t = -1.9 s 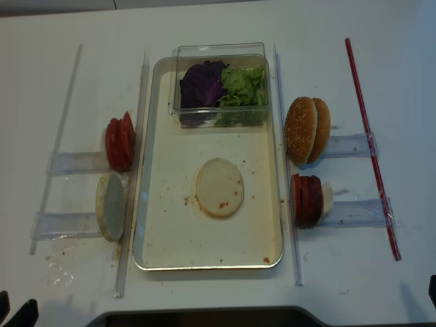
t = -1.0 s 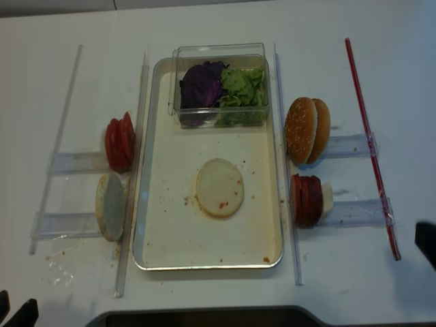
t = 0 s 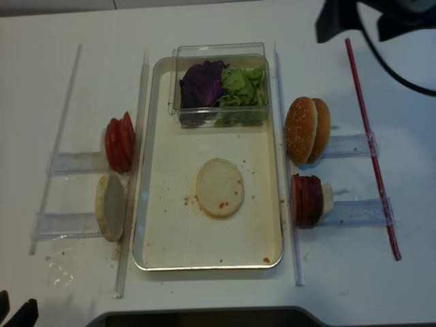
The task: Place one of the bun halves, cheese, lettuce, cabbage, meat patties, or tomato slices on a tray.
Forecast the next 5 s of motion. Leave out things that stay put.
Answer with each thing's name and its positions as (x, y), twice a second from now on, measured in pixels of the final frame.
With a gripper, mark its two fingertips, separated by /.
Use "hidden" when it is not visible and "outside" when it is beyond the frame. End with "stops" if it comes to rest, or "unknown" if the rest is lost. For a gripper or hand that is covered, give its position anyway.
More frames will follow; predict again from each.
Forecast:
green lettuce leaf: (242, 89) (242, 89) (242, 89) (242, 89) (242, 89) (244, 92) (244, 81) (244, 69) (242, 50) (237, 31) (232, 111)
right gripper: (320, 42)/(381, 40) (242, 55)/(296, 53) (226, 63)/(274, 60) (219, 73)/(261, 69) (226, 84)/(261, 81) (235, 93)/(256, 94) (238, 85)/(253, 86) (240, 74)/(250, 75) (240, 58)/(246, 58) (235, 42)/(241, 43) (231, 119)/(237, 119)

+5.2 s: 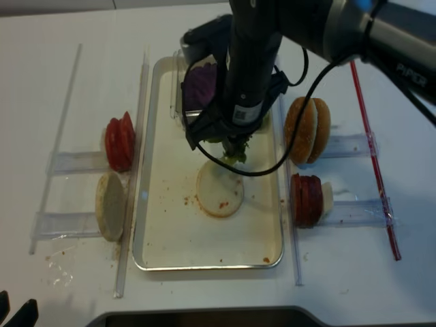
green lettuce leaf: (229, 149) (222, 168) (220, 180) stops
right gripper: (230, 155)/(235, 156) (222, 175)/(227, 176) (215, 174)/(233, 175) (212, 170)/(237, 166) (220, 146)/(250, 138) (283, 79)/(316, 73) (350, 60)/(375, 57) (411, 67)/(423, 66) outside outside outside

